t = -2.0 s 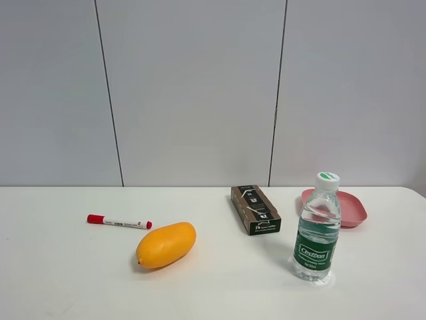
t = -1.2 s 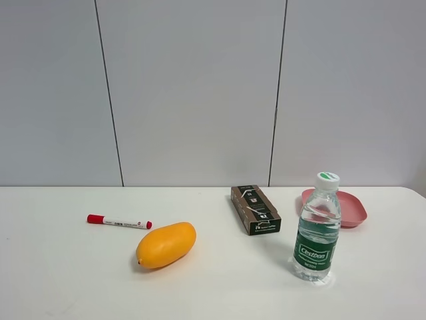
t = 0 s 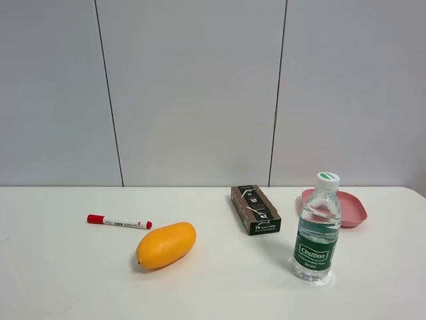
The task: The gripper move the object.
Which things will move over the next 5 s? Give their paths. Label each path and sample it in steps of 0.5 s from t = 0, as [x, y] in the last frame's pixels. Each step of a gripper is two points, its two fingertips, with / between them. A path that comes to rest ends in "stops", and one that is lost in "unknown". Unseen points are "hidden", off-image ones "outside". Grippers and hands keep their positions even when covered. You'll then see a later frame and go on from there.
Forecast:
black robot gripper: outside outside [73, 24]/[104, 13] [122, 50]/[159, 40] [172, 75]/[215, 68] [210, 114]/[255, 108] [224, 140]/[271, 133] [228, 159]/[276, 150] [231, 184]/[277, 173] [228, 197]/[273, 190] [225, 194]/[270, 190]

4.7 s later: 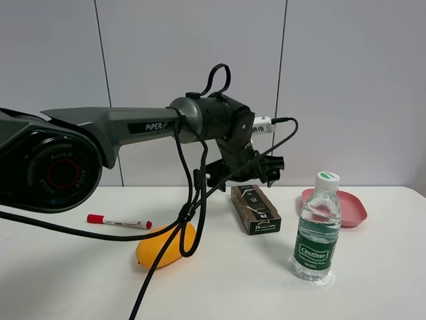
brown coffee capsule box: [256, 210] [256, 210] [256, 210] [256, 210] [253, 210] [251, 210] [248, 209] [249, 189] [248, 162] [219, 94] [179, 44]
black robot gripper: [224, 191]/[269, 187] [226, 196]/[270, 192] [228, 201]/[272, 197] [230, 206]/[274, 202] [230, 208]/[271, 206] [231, 209]/[268, 210] [232, 211]/[264, 214] [233, 190]/[266, 194] [232, 162]/[266, 168] [205, 97]/[236, 107] [170, 52]/[196, 65]

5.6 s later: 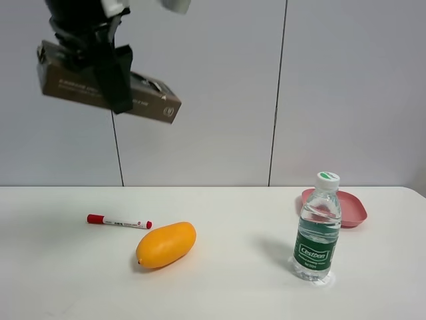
brown coffee capsule box: [110, 87] [112, 212] [109, 241] [110, 260] [118, 271] [122, 278] [123, 278] [124, 279] [125, 282] [123, 288] [122, 294]
black robot gripper: [112, 95]/[122, 111] [104, 218]/[99, 241] [104, 246]/[96, 272] [107, 265]/[98, 293] [114, 278]/[106, 306] [120, 283]/[112, 311] [122, 283]/[115, 311] [124, 283]/[118, 311] [126, 277]/[121, 306] [126, 264]/[125, 294] [128, 220]/[134, 256]

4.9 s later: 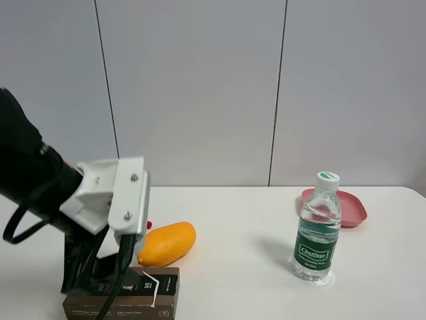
black robot gripper: [126, 253]/[128, 284] [131, 137]/[148, 185] outside outside outside outside outside outside outside outside outside

